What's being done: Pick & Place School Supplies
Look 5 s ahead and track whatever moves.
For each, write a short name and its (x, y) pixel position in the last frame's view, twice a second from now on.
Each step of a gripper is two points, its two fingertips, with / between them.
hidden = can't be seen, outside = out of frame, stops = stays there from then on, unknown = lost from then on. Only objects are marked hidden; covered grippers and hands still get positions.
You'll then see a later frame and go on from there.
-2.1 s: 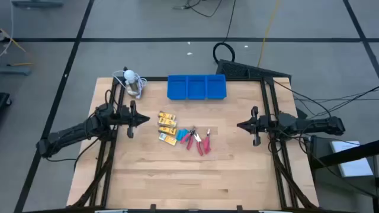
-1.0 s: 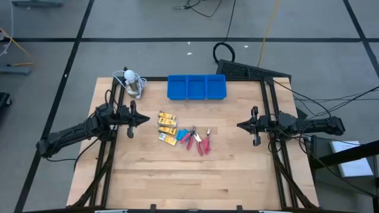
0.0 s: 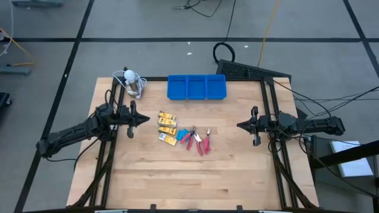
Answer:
robot's right gripper: (238, 124)/(238, 124) (238, 124)/(238, 124) (238, 124)/(238, 124) (238, 124)/(238, 124) (238, 124)/(238, 124) (238, 124)/(238, 124) (238, 124)/(238, 124) (244, 116)/(244, 116) (234, 119)/(234, 116) (210, 140)/(209, 129) (210, 144)/(208, 135)

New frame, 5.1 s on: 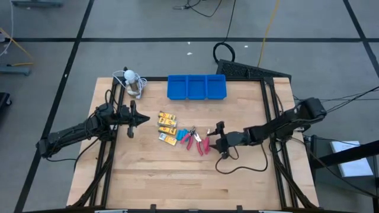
pink-handled pliers: (198, 144) (198, 144) (199, 143) (200, 143) (200, 144) (201, 144) (201, 144) (200, 143) (200, 142) (205, 141) (207, 141)

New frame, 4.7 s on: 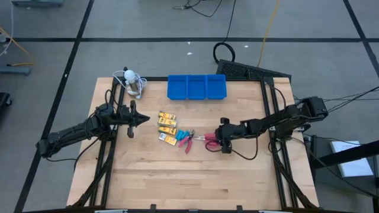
pink-handled pliers: (212, 139) (212, 140) (210, 140) (210, 135) (211, 112) (212, 97) (213, 82) stops
robot's right gripper: (213, 140)/(213, 134) (213, 141)/(213, 137) (211, 140)/(211, 139) (210, 138)/(210, 137) (210, 104)/(210, 103) (209, 82)/(210, 82) (214, 75)/(215, 75) (215, 78)/(216, 78) stops

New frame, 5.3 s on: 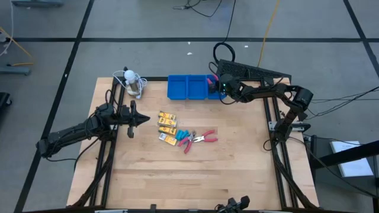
pink-handled pliers: (205, 137) (205, 137) (205, 137) (205, 137) (205, 137) (206, 137) (205, 134) (204, 122) (207, 102) (212, 89) (214, 84)
robot's right gripper: (215, 80)/(218, 79) (213, 79)/(219, 78) (194, 100)/(196, 94) (202, 142)/(201, 135) (211, 145)/(211, 138) (211, 141)/(211, 138) (210, 139)/(209, 138) (208, 127)/(208, 126) (210, 98)/(211, 97) (213, 89)/(214, 88) (213, 90)/(214, 90)

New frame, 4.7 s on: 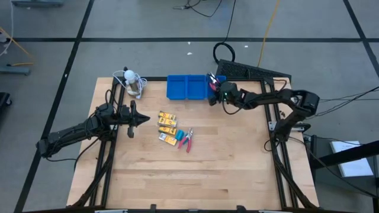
robot's right gripper: (213, 89)/(214, 89) (213, 91)/(214, 90) (213, 91)/(214, 90) (213, 91)/(214, 90) (211, 90)/(215, 89) (206, 94)/(210, 92) (211, 92)/(215, 91) (209, 92)/(212, 91) (208, 90)/(211, 89) (193, 119)/(194, 114) (190, 135)/(190, 126)

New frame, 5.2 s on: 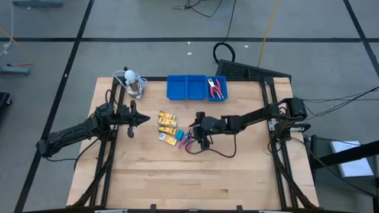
pink-handled cutters with dark jaws: (187, 140) (187, 141) (188, 141) (187, 141) (187, 140) (188, 140) (190, 122) (198, 102) (211, 88) stops
robot's right gripper: (190, 136)/(189, 126) (193, 136)/(190, 127) (190, 137)/(187, 129) (191, 139)/(189, 132) (196, 140)/(195, 136) (195, 140)/(194, 136) (194, 125)/(194, 121) (205, 97)/(207, 94) (214, 93)/(217, 92) stops

